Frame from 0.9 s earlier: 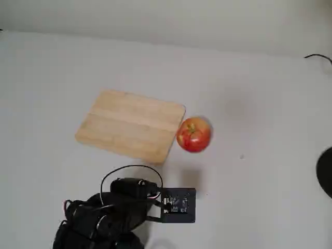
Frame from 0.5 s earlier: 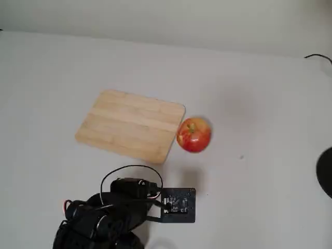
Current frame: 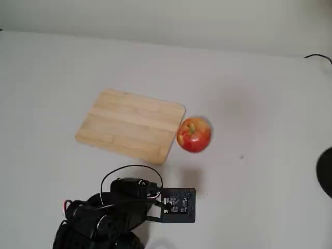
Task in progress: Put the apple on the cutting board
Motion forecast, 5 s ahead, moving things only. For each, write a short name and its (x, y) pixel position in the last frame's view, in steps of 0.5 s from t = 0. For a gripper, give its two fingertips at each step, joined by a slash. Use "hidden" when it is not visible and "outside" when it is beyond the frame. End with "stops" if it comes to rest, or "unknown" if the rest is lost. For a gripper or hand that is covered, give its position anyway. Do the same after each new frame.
red apple: (194, 135) (194, 135) (194, 135) (194, 135) (194, 135) (194, 135) (194, 135) (197, 133) (178, 127) (154, 120) (129, 112)
black robot gripper: (138, 191)/(139, 186) (138, 191)/(139, 186) (142, 181)/(148, 151) (151, 169)/(161, 116) (170, 162)/(182, 107) (190, 155)/(203, 99) (192, 159)/(201, 112) (195, 153)/(202, 114) (178, 146)/(181, 108) (156, 138)/(153, 102) (134, 130)/(126, 96)

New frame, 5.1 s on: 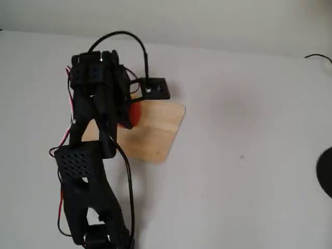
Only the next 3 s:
red apple: (125, 111) (122, 114) (119, 117) (116, 120) stops
black robot gripper: (129, 129)/(120, 94) (128, 132)/(119, 96) (126, 135)/(118, 98) (125, 138)/(117, 100) (125, 125)/(113, 78) (126, 125)/(104, 54) (138, 175)/(139, 170)

